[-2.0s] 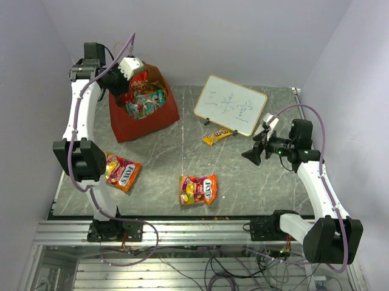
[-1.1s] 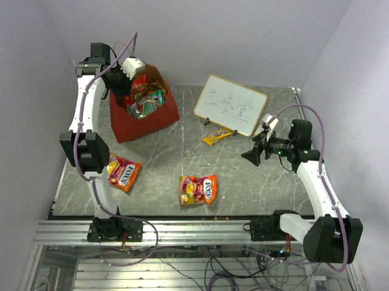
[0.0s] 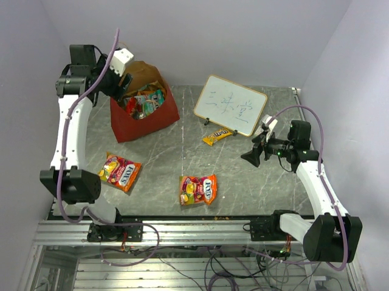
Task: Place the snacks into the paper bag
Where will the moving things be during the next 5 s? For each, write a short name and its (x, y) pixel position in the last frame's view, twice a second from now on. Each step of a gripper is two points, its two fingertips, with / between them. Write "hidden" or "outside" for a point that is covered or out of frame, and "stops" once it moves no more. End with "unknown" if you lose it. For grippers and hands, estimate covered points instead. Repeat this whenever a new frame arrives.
yellow M&M's packet: (217, 136) (217, 136) (217, 136) (217, 136) (217, 136) (217, 136) (216, 137) (215, 138) (215, 139) (215, 139) (209, 139)
robot's left gripper: (114, 79)/(128, 91) (110, 102)/(129, 115) (109, 126)/(128, 138) (111, 131)/(130, 143) (114, 131)/(133, 142) (114, 130)/(133, 141) (115, 130)/(133, 142) (115, 131)/(134, 142) (115, 131)/(134, 142) (118, 131)/(135, 142) (138, 131)/(150, 147)
robot's right gripper: (241, 155)/(252, 140) (240, 157)/(249, 143) (222, 176)/(227, 160) (214, 168)/(219, 152) (216, 141)/(223, 125) (217, 143)/(221, 129) (216, 153)/(218, 142) (217, 146)/(223, 133) (220, 149)/(225, 138) (222, 146)/(224, 143) (222, 146)/(222, 145)

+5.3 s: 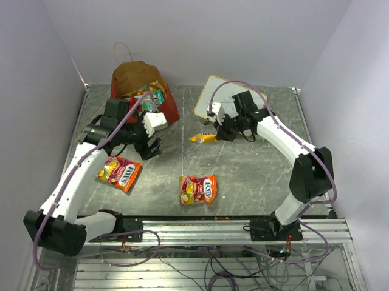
yellow M&M's packet: (205, 138) (203, 138) (201, 138) (199, 138) (198, 137) (184, 124) (150, 89) (134, 73) (137, 81) (143, 84) (150, 89)
robot's left gripper: (155, 134)/(162, 152) (179, 128)/(182, 148) (184, 130)/(186, 146) (185, 135)/(185, 140) (184, 137)/(184, 137) (171, 127)/(171, 127) (136, 96)/(136, 96) (123, 81)/(123, 81) (127, 89)/(127, 89) (134, 92)/(134, 92) (141, 95)/(141, 95)
robot's right gripper: (216, 139)/(217, 138) (209, 137)/(209, 136) (208, 140)/(208, 139) (208, 141)/(208, 141) (209, 144)/(209, 140) (221, 143)/(224, 131) (233, 149)/(239, 139) (237, 156)/(243, 146) (239, 155)/(246, 146) stops

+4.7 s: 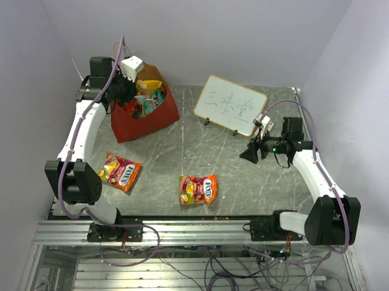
yellow M&M's packet: (146, 86) (151, 91) (150, 96) (149, 100) stops
orange Fox's candy bag: (198, 190) (198, 190) (198, 190) (198, 190) (198, 190) (198, 190) (198, 190) (198, 190) (197, 180) (199, 164) (203, 155)
robot's left gripper: (138, 93)/(138, 93) (144, 97)/(144, 97) (139, 94)/(145, 97) (124, 84)/(140, 93) (101, 93)/(124, 103) (88, 116)/(112, 121) (91, 118)/(114, 124) (95, 118)/(117, 124) (111, 124)/(128, 133) (133, 131)/(143, 144) (168, 133)/(171, 148)
robot's right gripper: (240, 155)/(247, 146) (241, 155)/(248, 146) (241, 155)/(248, 146) (241, 155)/(248, 145) (239, 156)/(247, 145) (220, 174)/(225, 160) (208, 181)/(212, 168) (207, 184)/(209, 178) (207, 173)/(208, 172) (207, 152)/(208, 151) (209, 146)/(209, 145)

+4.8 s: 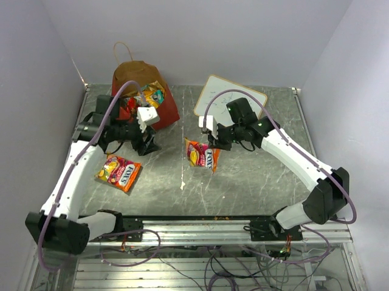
orange Fox's candy bag: (202, 155) (205, 154) (208, 154) (209, 153) (206, 142) (196, 113) (168, 80) (139, 59) hidden hidden hidden
robot's left gripper: (156, 133)/(161, 148) (190, 131)/(191, 146) (205, 143)/(204, 151) (205, 148)/(205, 148) (200, 140)/(200, 140) (188, 110)/(188, 110) (145, 70)/(145, 70) (126, 66)/(126, 66) (131, 72)/(131, 72) (140, 76)/(140, 76) (145, 82)/(145, 82)
robot's right gripper: (208, 147)/(208, 146) (211, 144)/(211, 143) (213, 144)/(213, 143) (215, 146)/(215, 142) (225, 145)/(229, 127) (239, 145)/(246, 127) (239, 159)/(249, 146) stops

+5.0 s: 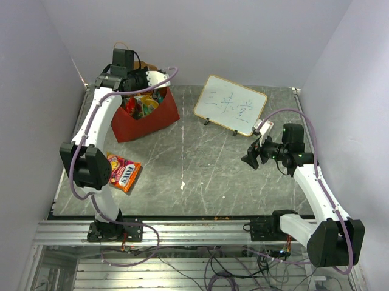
orange Fox's candy bag: (119, 172) (119, 172) (119, 172) (119, 172) (119, 172) (119, 172) (119, 172) (119, 172) (122, 170) (121, 166) (108, 150)
robot's left gripper: (145, 82)/(145, 82) (143, 86)/(144, 89) (136, 79)/(140, 87) (125, 81)/(135, 93) (87, 109)/(105, 119) (77, 153)/(96, 157) (88, 169)/(102, 172) (100, 171)/(110, 174) (110, 171)/(114, 173) (111, 166)/(111, 166) (99, 150)/(99, 150)

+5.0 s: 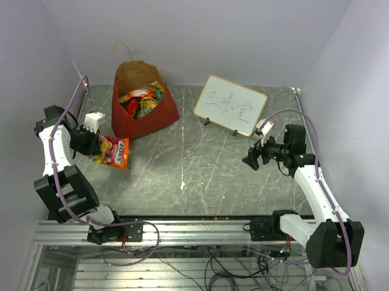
orange Fox's candy bag: (139, 95) (139, 95) (139, 95) (139, 95) (139, 95) (139, 95) (140, 99) (142, 103) stops
orange Fox's candy bag: (109, 151) (92, 125) (104, 100) (123, 77) (133, 76) (140, 80) (144, 88) (145, 94) stops
robot's left gripper: (102, 153)/(102, 153) (82, 131)/(82, 131) (85, 101)/(85, 101) (110, 84)/(110, 84) (121, 77)/(121, 77) (132, 83)/(132, 83) (137, 91)/(137, 91) (139, 98)/(140, 98) (130, 92)/(139, 94) (129, 76)/(142, 79) (136, 90)/(147, 93)

